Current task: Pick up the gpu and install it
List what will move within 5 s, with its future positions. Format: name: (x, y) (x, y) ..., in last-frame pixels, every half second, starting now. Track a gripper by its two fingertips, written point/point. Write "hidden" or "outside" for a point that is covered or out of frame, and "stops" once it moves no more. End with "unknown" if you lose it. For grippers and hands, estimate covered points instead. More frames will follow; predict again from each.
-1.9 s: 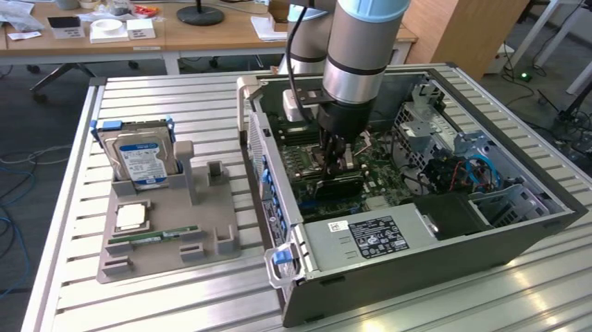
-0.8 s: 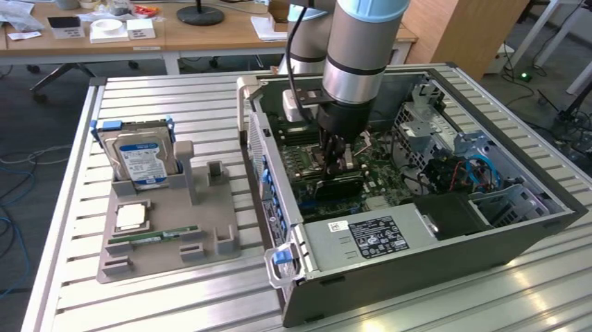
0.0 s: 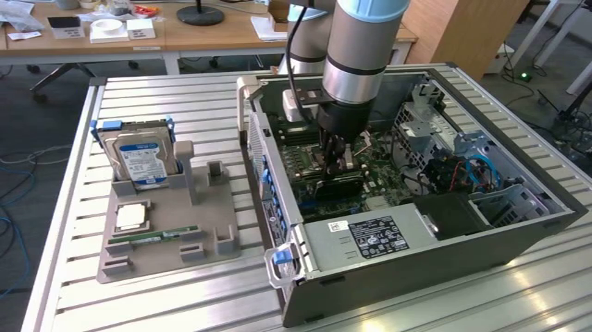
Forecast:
gripper: (328, 178)/(328, 179) (328, 177)/(328, 177) (329, 174)/(329, 174) (330, 169)/(330, 169) (331, 164)/(331, 164) (333, 159)/(333, 159) (333, 157)/(333, 157) stops

